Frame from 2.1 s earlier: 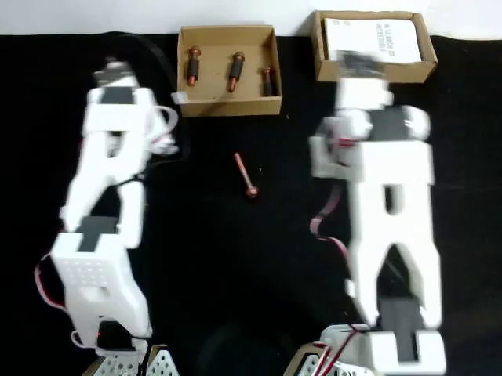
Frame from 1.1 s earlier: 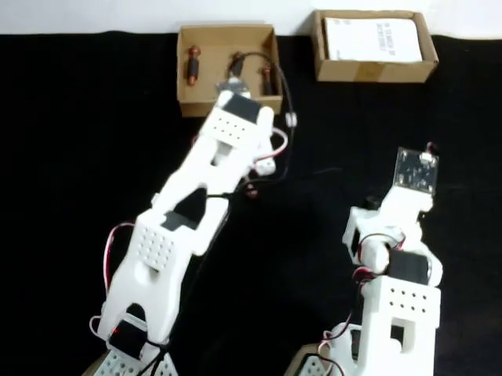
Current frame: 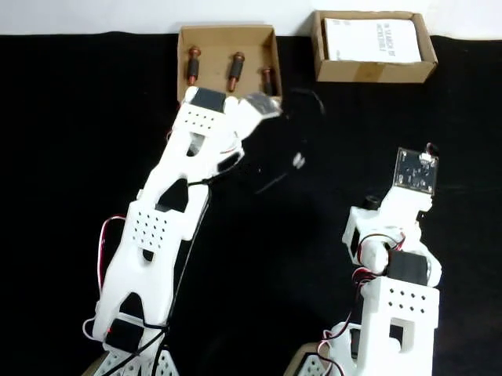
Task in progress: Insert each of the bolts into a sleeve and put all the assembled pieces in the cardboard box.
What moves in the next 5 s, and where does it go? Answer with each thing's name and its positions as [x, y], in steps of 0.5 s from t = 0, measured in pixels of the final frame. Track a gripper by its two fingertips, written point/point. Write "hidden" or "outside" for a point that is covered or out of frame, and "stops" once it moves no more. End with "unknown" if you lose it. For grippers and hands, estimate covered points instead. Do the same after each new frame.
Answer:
copper bolt: hidden hidden hidden hidden [226, 172] [220, 163] hidden hidden hidden [215, 166] [211, 173]
black sleeve: [372, 204] [371, 204] [371, 205] [371, 205] [371, 205] [369, 209] [367, 212] stops
left gripper: [207, 157]/[217, 170] [212, 163]/[223, 169] [217, 168]/[230, 167] [213, 172]/[226, 165] [204, 175]/[217, 162] [180, 149]/[196, 136] [206, 165]/[222, 152] [205, 167]/[218, 154] [197, 166]/[208, 152] [191, 165]/[201, 152] [195, 164]/[205, 158]
right gripper: [366, 204]/[379, 207] [365, 205]/[379, 207] [365, 206]/[378, 208] [365, 206]/[378, 208] [365, 206]/[378, 208] [363, 209]/[376, 212] [361, 212]/[374, 216] stops

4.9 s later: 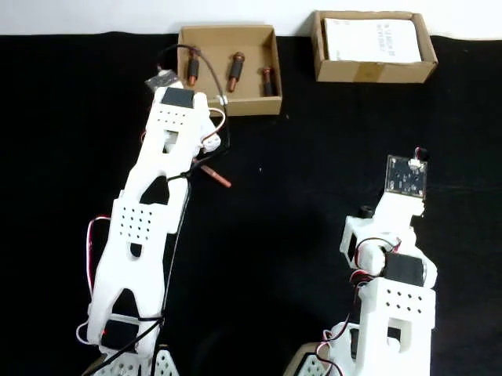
copper bolt: [211, 172] [212, 175] [217, 176] [216, 176] [215, 176] [216, 174] [216, 157] [216, 136] [211, 129] [230, 139] [249, 148]
black sleeve: [366, 213] [366, 213] [366, 213] [366, 213] [366, 213] [366, 213] [344, 197] [316, 177] [282, 168] [273, 177] [263, 185]
left gripper: [194, 166]/[204, 157] [198, 157]/[210, 160] [202, 159]/[219, 157] [206, 161]/[220, 158] [206, 159]/[217, 158] [210, 158]/[219, 158] [210, 145]/[221, 146] [209, 129]/[223, 132] [202, 126]/[219, 130] [222, 135]/[238, 140] [242, 143]/[257, 150]
right gripper: [359, 214]/[373, 215] [359, 214]/[373, 215] [359, 214]/[373, 215] [359, 214]/[373, 215] [359, 214]/[373, 215] [359, 214]/[373, 215] [336, 198]/[350, 199] [306, 179]/[323, 179] [270, 172]/[289, 169] [262, 180]/[279, 177] [254, 189]/[270, 185]

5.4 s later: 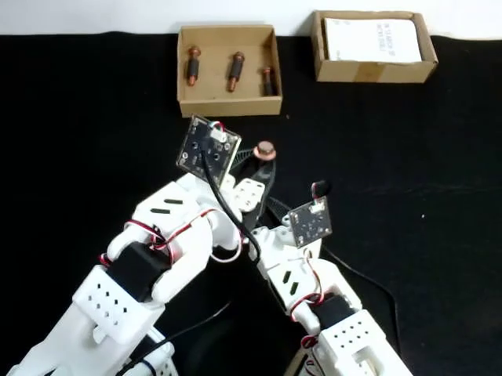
copper bolt: [264, 156] [261, 143] [258, 146] [261, 163] hidden [299, 132] [281, 69] [254, 48] [227, 92] stops
black sleeve: [256, 192] [257, 190] [256, 190] [258, 189] [258, 189] [290, 149] [279, 76] [253, 53] hidden hidden hidden
left gripper: [258, 150]/[272, 157] [254, 136]/[269, 144] [252, 140]/[266, 146] [254, 158]/[268, 165] [231, 157]/[267, 174] [123, 135]/[167, 140] [129, 184]/[147, 186] [142, 230]/[152, 232] [132, 228]/[140, 228] stops
right gripper: [248, 196]/[263, 191] [249, 194]/[264, 189] [247, 194]/[263, 189] [249, 193]/[265, 188] [249, 193]/[265, 188] [278, 148]/[298, 145] [268, 74]/[287, 73] [244, 52]/[261, 50] [237, 49]/[269, 44] [261, 100]/[290, 95] [286, 152]/[312, 146]

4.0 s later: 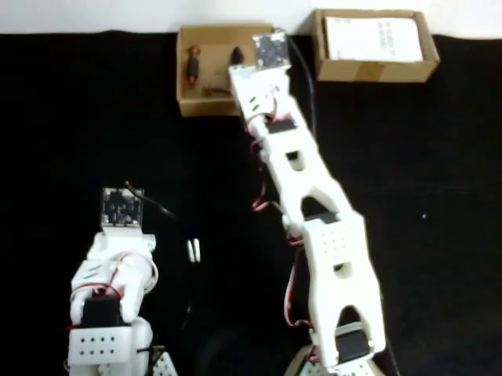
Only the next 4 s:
left gripper: [132, 228]/[140, 228] [132, 228]/[140, 228] [132, 228]/[140, 228] [132, 228]/[140, 228] [142, 235]/[149, 237] [151, 241]/[158, 244] stops
right gripper: [237, 49]/[269, 44] [261, 100]/[290, 95] [286, 152]/[312, 146] [310, 204]/[333, 197] [311, 230]/[322, 228] [313, 245]/[321, 244] [316, 258]/[323, 257] stops

